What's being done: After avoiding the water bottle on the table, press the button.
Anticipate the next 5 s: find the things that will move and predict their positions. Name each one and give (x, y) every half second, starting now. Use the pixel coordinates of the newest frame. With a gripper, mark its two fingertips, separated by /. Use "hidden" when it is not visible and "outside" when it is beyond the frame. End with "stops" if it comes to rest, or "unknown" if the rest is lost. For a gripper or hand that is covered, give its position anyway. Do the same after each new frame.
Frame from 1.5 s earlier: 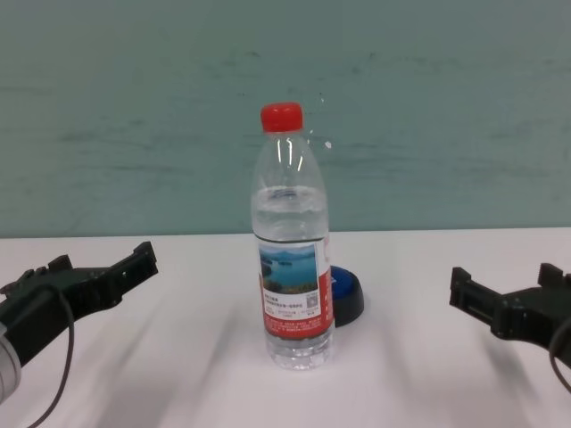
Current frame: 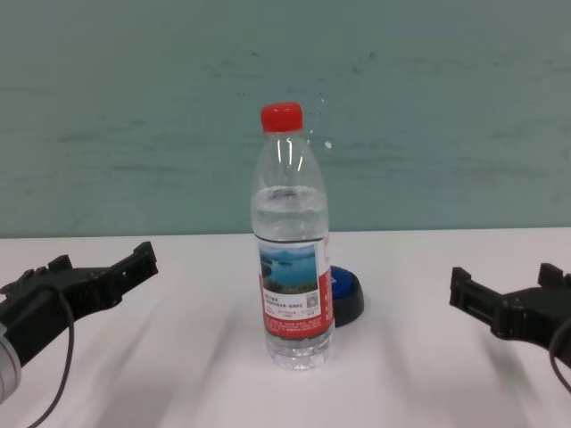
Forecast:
left gripper: (62, 262)/(146, 250) (60, 261)/(143, 248) (57, 260)/(140, 247) (52, 260)/(136, 248) (44, 260)/(131, 250) (44, 261)/(133, 252) (55, 261)/(146, 254) (66, 262)/(158, 256) (81, 260)/(173, 256) (100, 256)/(193, 253) (118, 252)/(212, 250)

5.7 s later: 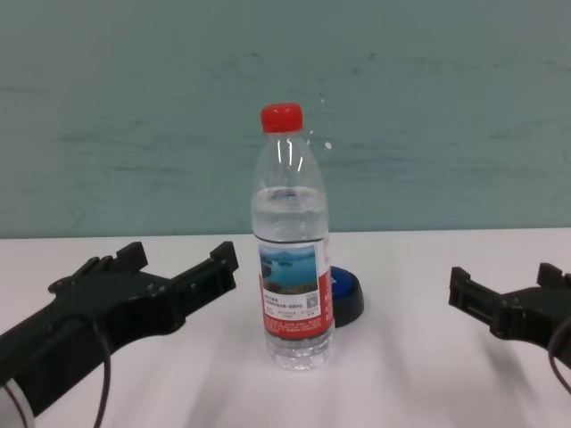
left gripper: (135, 250)/(227, 250) (138, 251)/(230, 251) (142, 254)/(234, 254) (145, 256)/(238, 257) (147, 257)/(239, 258) (142, 256)/(235, 257) (130, 256)/(223, 256) (112, 256)/(205, 254) (98, 253)/(191, 250) (94, 249)/(187, 246) (91, 243)/(182, 240)

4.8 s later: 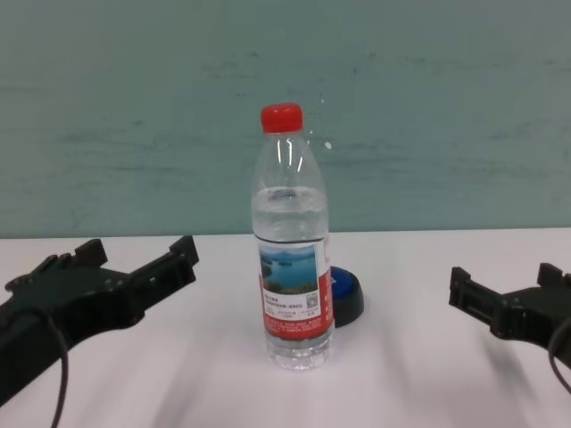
left gripper: (95, 247)/(187, 244) (85, 238)/(174, 235) (83, 235)/(170, 232) (87, 222)/(168, 222) (102, 207)/(181, 208) (117, 197)/(195, 200) (125, 196)/(203, 200) (133, 196)/(210, 201) (140, 195)/(216, 202) (141, 195)/(218, 203) (138, 202)/(212, 209)

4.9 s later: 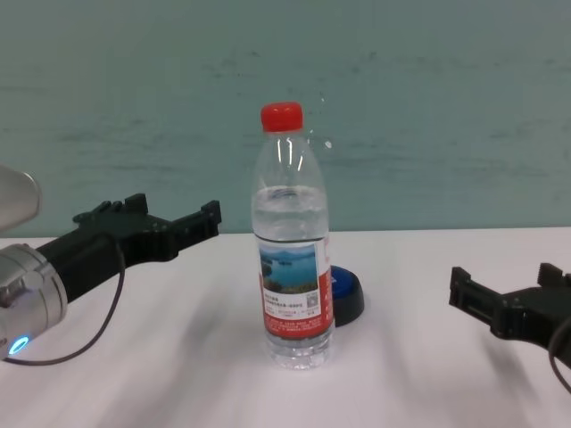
left gripper: (138, 200)/(213, 207) (136, 209)/(209, 216) (134, 212)/(205, 219) (145, 208)/(215, 217) (156, 203)/(226, 214) (166, 201)/(235, 212) (175, 201)/(243, 213) (172, 203)/(242, 214) (147, 204)/(217, 213) (111, 205)/(184, 211) (82, 205)/(158, 209)

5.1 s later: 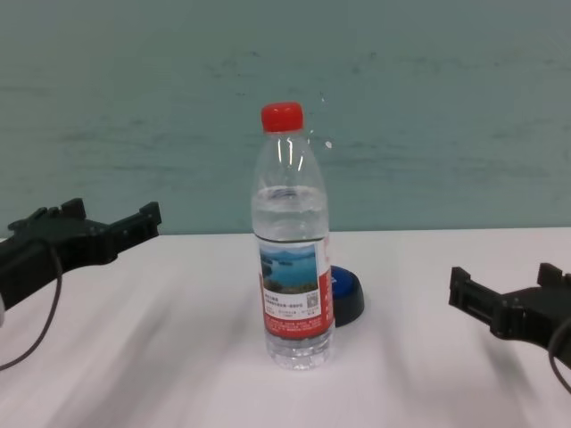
left gripper: (76, 205)/(153, 209) (61, 217)/(141, 218) (69, 226)/(153, 224) (97, 242)/(183, 243) (114, 250)/(199, 252) (120, 253)/(206, 256) stops
right gripper: (458, 275)/(547, 270) (458, 275)/(547, 270) (458, 275)/(547, 270) (458, 275)/(547, 270) (458, 275)/(547, 270) (450, 274)/(538, 270) (441, 259)/(525, 257) (436, 252)/(517, 248) (427, 246)/(503, 241) (409, 237)/(481, 230) (390, 228)/(459, 218)

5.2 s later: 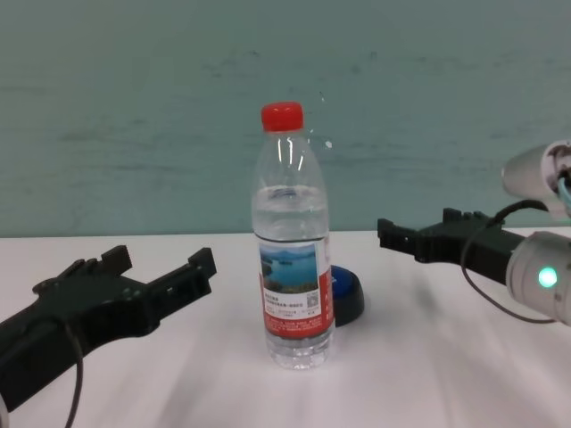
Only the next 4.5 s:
right gripper: (383, 225)/(450, 214) (368, 226)/(432, 215) (353, 228)/(415, 216) (344, 242)/(404, 230) (338, 254)/(396, 243) (340, 257)/(398, 247) (363, 237)/(427, 228) (392, 212)/(462, 204) (410, 205)/(486, 197) (411, 226)/(493, 217)

